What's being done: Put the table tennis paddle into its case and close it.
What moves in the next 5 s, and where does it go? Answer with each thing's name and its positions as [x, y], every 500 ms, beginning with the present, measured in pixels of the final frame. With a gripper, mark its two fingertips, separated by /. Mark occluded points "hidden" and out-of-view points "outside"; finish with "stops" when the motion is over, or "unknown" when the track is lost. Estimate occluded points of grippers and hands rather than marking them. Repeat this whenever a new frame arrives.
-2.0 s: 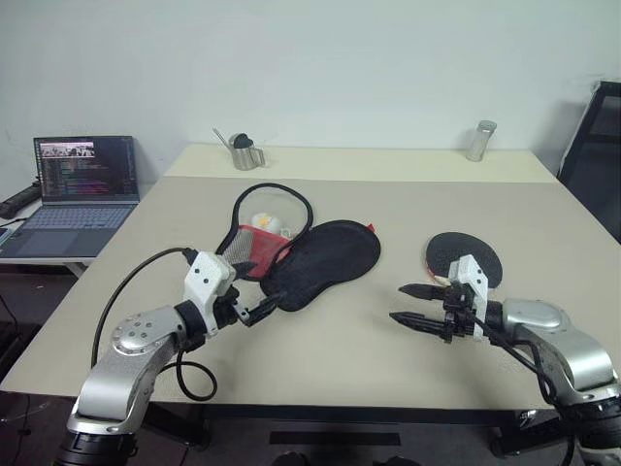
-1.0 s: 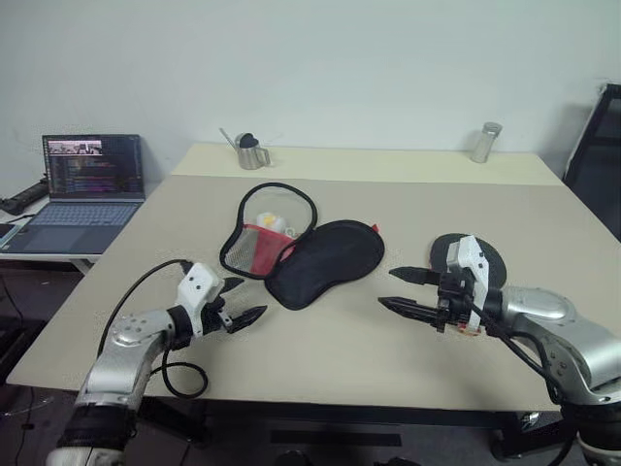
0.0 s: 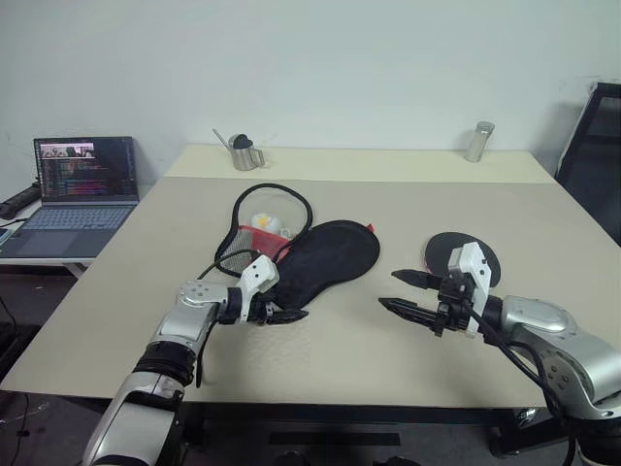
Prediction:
black and red paddle case: [296, 249] [302, 257] [325, 249] [324, 249] [323, 249] [320, 249] [318, 250] [316, 253] [322, 261] stops
table tennis paddle: [464, 272] [466, 274] [463, 272] [460, 271] [458, 271] [455, 270] [452, 269] stops
left gripper: [288, 294]/[310, 313] [310, 309]/[316, 315] [362, 285]/[368, 290] [334, 277]/[349, 292] [300, 255]/[321, 282] [268, 239]/[291, 263] [262, 242]/[283, 269] [269, 248]/[286, 278] [281, 253]/[297, 283] [289, 254]/[304, 286] [295, 254]/[309, 286]
right gripper: [391, 273]/[378, 299] [401, 265]/[386, 290] [416, 258]/[401, 283] [416, 258]/[400, 280] [415, 262]/[397, 279] [387, 262]/[369, 276] [372, 264]/[361, 279] [372, 272]/[367, 281] [386, 277]/[383, 284] [404, 272]/[385, 282] [438, 256]/[410, 270]

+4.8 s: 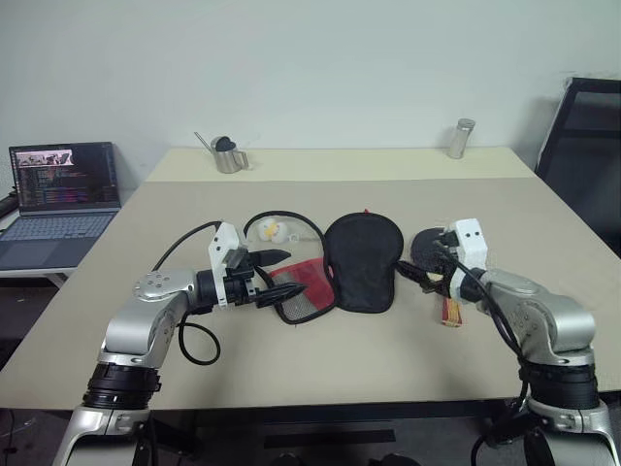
table tennis paddle: [448, 267] [448, 267] [447, 266] [445, 266] [445, 249] [384, 238] [367, 245] [365, 249] stops
left gripper: [291, 254]/[307, 286] [300, 252]/[313, 285] [299, 251]/[312, 284] [298, 250]/[311, 283] [295, 254]/[310, 286] [291, 253]/[306, 285] [290, 252]/[306, 285] [290, 254]/[305, 287] [278, 255]/[294, 286] [235, 266]/[256, 291] [247, 264]/[268, 285]
right gripper: [424, 249]/[395, 263] [460, 267]/[434, 282] [457, 275]/[436, 285] [455, 282]/[438, 288] [453, 271]/[439, 277] [396, 262]/[383, 268] [376, 266]/[363, 271] [376, 256]/[354, 262] [378, 242]/[349, 258] [385, 233]/[365, 267] [380, 244]/[364, 282]

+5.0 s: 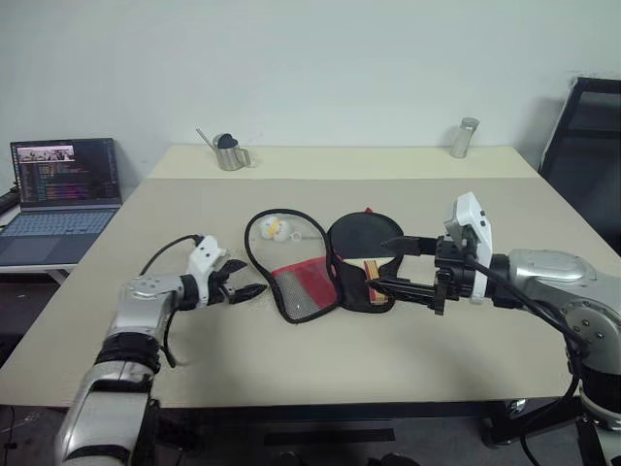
black and red paddle case: [325, 265] [355, 255] [365, 255] [366, 257] [365, 257] [358, 257] [348, 262] [335, 278] [330, 311] [334, 324] [334, 324]
table tennis paddle: [368, 251] [370, 251] [367, 251] [367, 250] [366, 250] [359, 250] [348, 255] [335, 271] [331, 301] [335, 313] [335, 313]
white duck zipper charm: [275, 229] hidden hidden [279, 228] [277, 229] [271, 230] [265, 231] [265, 233] [276, 243] [278, 249] [278, 249]
left gripper: [247, 264]/[268, 285] [319, 231]/[333, 260] [338, 218]/[350, 249] [299, 222]/[314, 253] [277, 224]/[294, 255] [279, 224]/[296, 255] [277, 246]/[290, 279] [273, 281]/[281, 318] [278, 299]/[282, 340] stops
right gripper: [380, 244]/[364, 282] [418, 240]/[397, 273] [432, 242]/[406, 267] [416, 249]/[389, 264] [396, 257]/[377, 264] [381, 261]/[371, 267] [367, 268]/[360, 274] [355, 284]/[348, 290] [350, 318]/[345, 322] [356, 331]/[350, 336] [371, 311]/[351, 323]

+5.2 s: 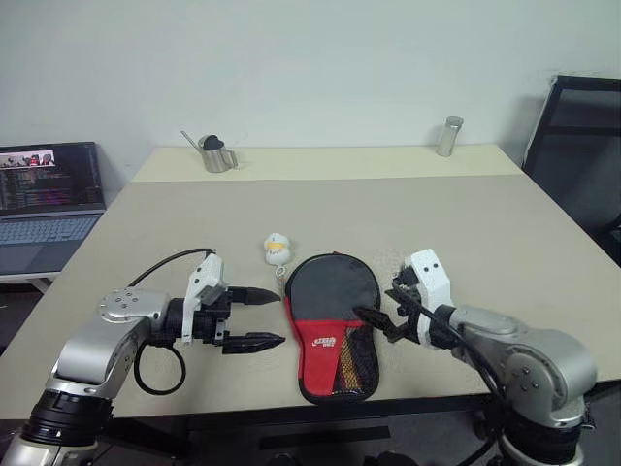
white duck zipper charm: [278, 249] [278, 249] [281, 249] [283, 249] [286, 249] [290, 239] [305, 227] [331, 227] [357, 226] [357, 226] hidden
left gripper: [281, 298]/[286, 339] [253, 250]/[276, 276] [270, 227]/[296, 243] [277, 238]/[301, 252] [284, 243]/[298, 252] [290, 234]/[299, 243] [308, 224]/[314, 231] [334, 224]/[339, 232] [361, 225]/[365, 234] [361, 226]/[365, 235] [371, 233]/[375, 242]
right gripper: [384, 291]/[352, 309] [330, 285]/[304, 311] [331, 281]/[305, 304] [330, 281]/[304, 302] [328, 288]/[305, 308] [336, 291]/[313, 312] [346, 295]/[322, 316] [344, 301]/[320, 321] [343, 306]/[318, 326] [339, 309]/[315, 327] [332, 313]/[308, 333]

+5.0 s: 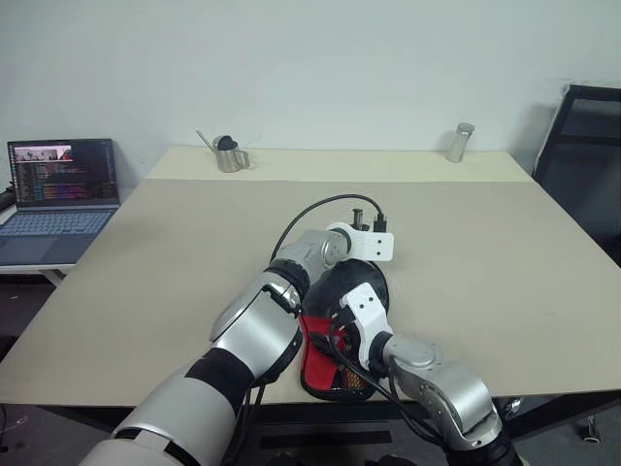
black and red paddle case: [342, 325] [343, 327] [341, 328] [341, 327] [340, 326] [340, 326] [336, 326] [317, 335] stops
table tennis paddle: [343, 315] [346, 317] [343, 317] [343, 317] [342, 316] [342, 316] [338, 316] [318, 323] stops
white duck zipper charm: hidden hidden hidden hidden [358, 240] [358, 240] [352, 240] [320, 244] stops
left gripper: [371, 233]/[375, 242] [377, 237]/[381, 246] [376, 226]/[380, 260] [355, 219]/[362, 260] [294, 248]/[306, 281] [275, 262]/[289, 295] [280, 253]/[294, 288] [281, 257]/[296, 294] [284, 260]/[299, 297] [284, 272]/[298, 309] [283, 285]/[297, 323]
right gripper: [332, 313]/[308, 333] [329, 316]/[303, 335] [328, 316]/[301, 336] [332, 315]/[305, 340] [367, 276]/[339, 297] [389, 275]/[367, 282] [380, 280]/[373, 284] [349, 281]/[342, 284] [349, 281]/[342, 284] [345, 266]/[331, 271] [338, 248]/[316, 254]

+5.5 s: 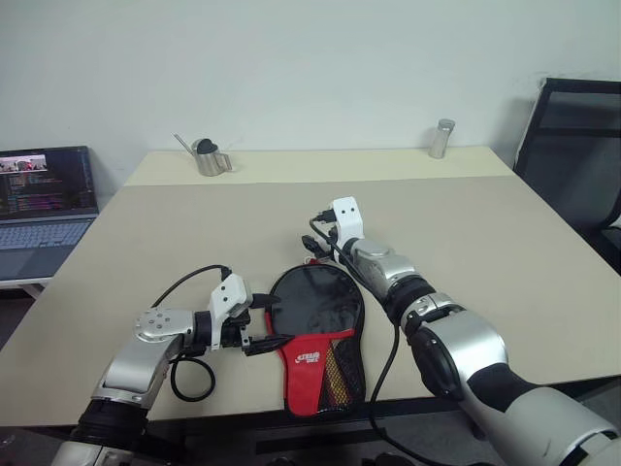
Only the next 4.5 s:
black and red paddle case: [318, 337] [318, 337] [318, 337] [320, 337] [327, 337] [333, 337] [337, 338] [340, 339] stops
table tennis paddle: [319, 325] [319, 325] [319, 325] [321, 325] [328, 325] [334, 325] [337, 326] [341, 327] stops
white duck zipper charm: [325, 245] [325, 246] [324, 247] [336, 248] [383, 258] [414, 273] [423, 324] [434, 370] [429, 399] [436, 391]
left gripper: [281, 299]/[295, 337] [292, 294]/[304, 332] [305, 289]/[315, 327] [314, 286]/[323, 324] [320, 287]/[330, 324] [332, 289]/[341, 326] [345, 292]/[353, 329] [356, 294]/[363, 331] [362, 296]/[368, 333] [364, 297]/[370, 334]
right gripper: [331, 230]/[302, 238] [331, 236]/[309, 244] [331, 240]/[316, 247] [341, 242]/[332, 247] [387, 250]/[378, 257] [417, 264]/[410, 271] [429, 314]/[421, 322] [441, 360]/[432, 370] [445, 405]/[438, 415] [451, 393]/[448, 403]

